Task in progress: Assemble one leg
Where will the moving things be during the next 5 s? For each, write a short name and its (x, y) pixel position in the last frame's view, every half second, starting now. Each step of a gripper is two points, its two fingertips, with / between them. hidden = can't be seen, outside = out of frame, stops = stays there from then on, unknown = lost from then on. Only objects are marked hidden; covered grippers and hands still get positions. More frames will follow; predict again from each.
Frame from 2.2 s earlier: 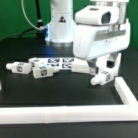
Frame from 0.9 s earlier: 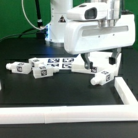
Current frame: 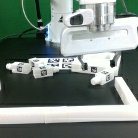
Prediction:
white table leg with tags: (104, 77) (104, 77) (104, 77) (104, 77) (104, 77) (104, 77) (100, 75) (88, 63) (85, 61) (67, 51) (61, 50)
gripper: (87, 70)/(110, 67) (88, 69)/(111, 68) (89, 69)/(110, 71) (92, 70)/(110, 74) (91, 73)/(108, 78) (94, 77)/(110, 82) (97, 78)/(105, 80) (83, 65)/(91, 66) (81, 63)/(90, 64) (59, 52)/(67, 52) (59, 52)/(66, 52)

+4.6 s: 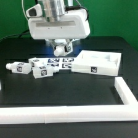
white table leg with tags: (63, 49) (60, 51) (61, 58) (62, 63) stops
white square tabletop: (97, 63) (97, 63) (97, 63) (97, 63) (97, 63) (97, 63) (97, 63) (97, 63) (97, 63) (98, 64) (102, 68)
gripper: (58, 51)/(66, 52) (58, 53)/(65, 53) (56, 60)/(63, 60) (57, 64)/(64, 65) (58, 52)/(74, 53) (70, 50)/(87, 51) (72, 52)/(88, 52) (74, 56)/(91, 57) (74, 59)/(91, 60) (71, 63)/(88, 64) (75, 63)/(84, 64)

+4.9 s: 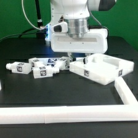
white square tabletop: (102, 68) (102, 66) (100, 65) (95, 62) (89, 60) (85, 61) (84, 76) (84, 83) (86, 90) (92, 95) (93, 96)
gripper: (75, 63)/(84, 64) (79, 63)/(80, 63) (78, 61)/(79, 61) (76, 50)/(77, 50) (64, 52)/(66, 52) (57, 59)/(59, 59) (55, 76)/(57, 75) (52, 83)/(54, 83) (53, 93)/(56, 93) (61, 98)/(63, 98) (56, 98)/(66, 97)

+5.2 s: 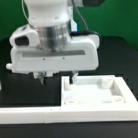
gripper: (51, 87)/(67, 86) (37, 77)/(62, 77) (32, 72)/(55, 72) (31, 74)/(55, 70) (28, 67)/(50, 68) (24, 67)/(47, 66) (26, 63)/(46, 66) (29, 61)/(43, 68) (27, 58)/(35, 65) (28, 58)/(35, 67) (27, 62)/(33, 72)

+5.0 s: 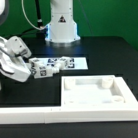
white table leg with tags: (45, 72) (45, 72) (45, 72) (46, 72) (46, 71) (55, 52) (61, 50) (73, 53) (83, 56) (90, 58) (98, 59)
gripper: (27, 62)/(33, 72) (29, 65)/(35, 76) (34, 66)/(40, 78) (36, 70)/(40, 77) (37, 69)/(40, 74) (45, 50)/(49, 53) (52, 49)/(57, 51) (65, 47)/(72, 48) (91, 47)/(101, 46) (90, 52)/(101, 52) (94, 51)/(106, 51)

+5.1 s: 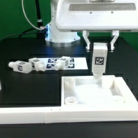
white table leg with tags: (100, 60) (111, 70) (116, 79) (120, 81) (119, 85) (118, 87) stops
gripper: (94, 51)/(106, 51) (110, 59)/(123, 59) (111, 70)/(123, 70) (115, 72)/(128, 72) (114, 75)/(127, 75) (112, 78)/(124, 78) (102, 77)/(128, 77) (93, 66)/(122, 67) (104, 70)/(134, 72) (104, 78)/(133, 81) (109, 79)/(128, 82)

